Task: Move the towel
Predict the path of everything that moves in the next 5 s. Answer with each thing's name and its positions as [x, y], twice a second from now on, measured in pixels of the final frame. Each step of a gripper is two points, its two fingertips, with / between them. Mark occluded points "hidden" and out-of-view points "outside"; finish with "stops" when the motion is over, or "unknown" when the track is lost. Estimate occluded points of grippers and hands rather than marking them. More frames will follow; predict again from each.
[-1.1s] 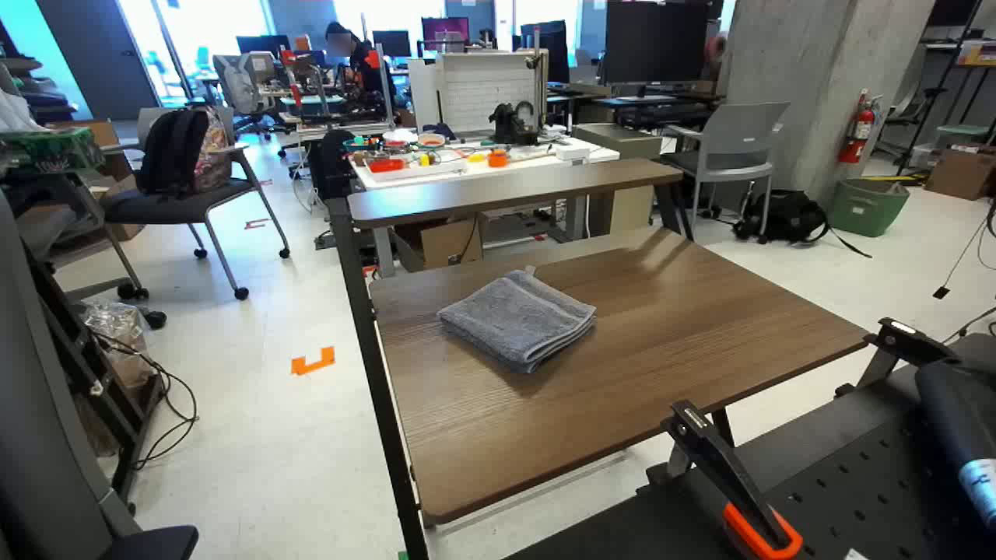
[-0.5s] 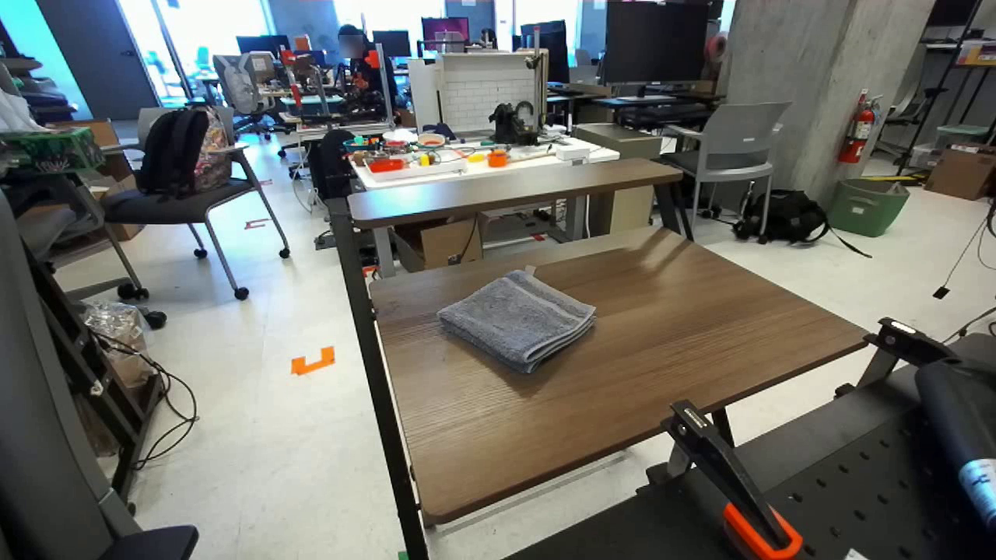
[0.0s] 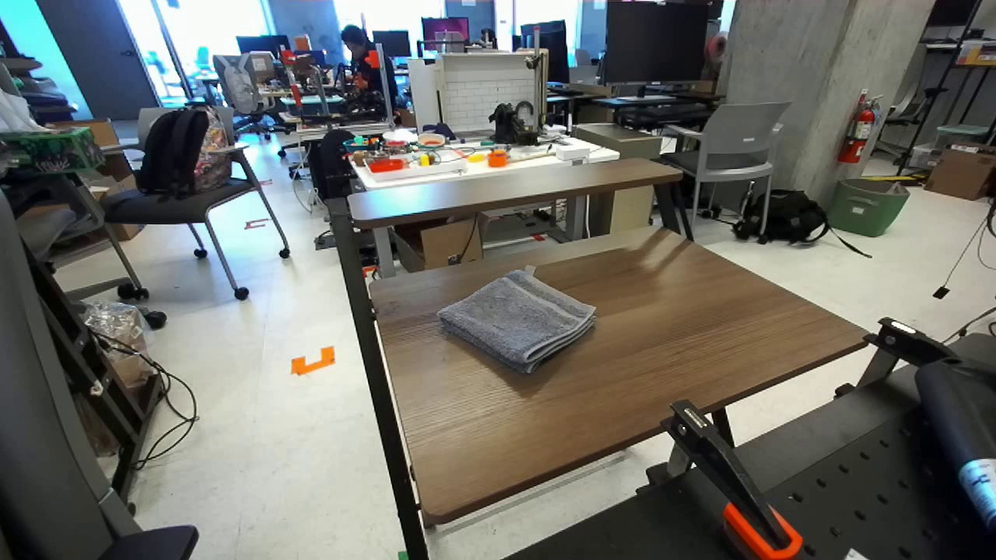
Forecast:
gripper: outside outside outside outside outside outside [644, 125]/[553, 131] [604, 224]/[527, 240] [569, 274]/[502, 287] [556, 292]/[494, 305] [554, 294]/[496, 305]

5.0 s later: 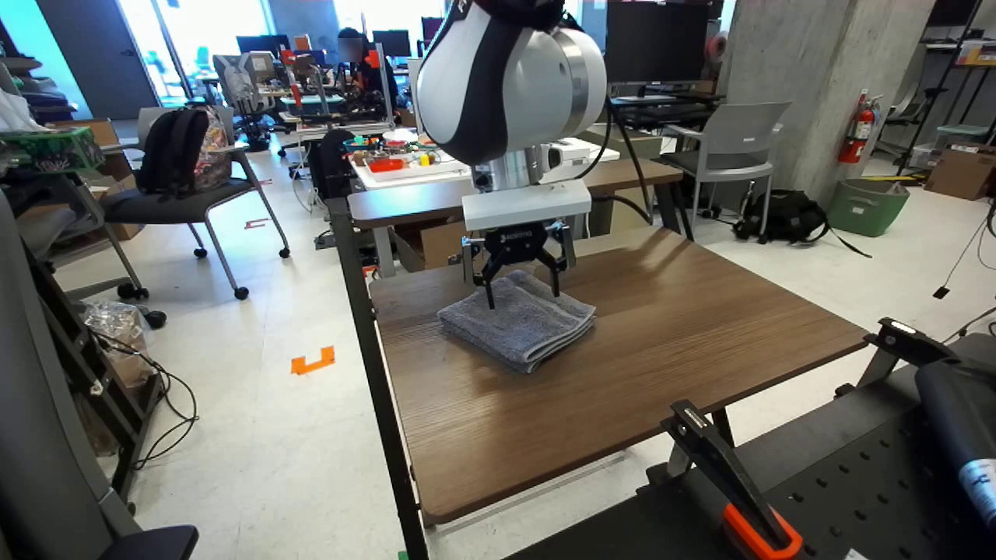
folded gray towel: [517, 319] [520, 319] [528, 317] [548, 312] [576, 306] [591, 303] [591, 302] [591, 302] [591, 302] [599, 297] [626, 285]
gripper: [554, 294]/[496, 305] [564, 303]/[507, 316] [570, 300]/[514, 315] [589, 292]/[534, 307] [618, 284]/[563, 297] [656, 267]/[601, 280] [656, 263]/[601, 276] [630, 282]/[576, 298] [633, 285]/[578, 301] [634, 284]/[580, 300] [663, 274]/[610, 287]

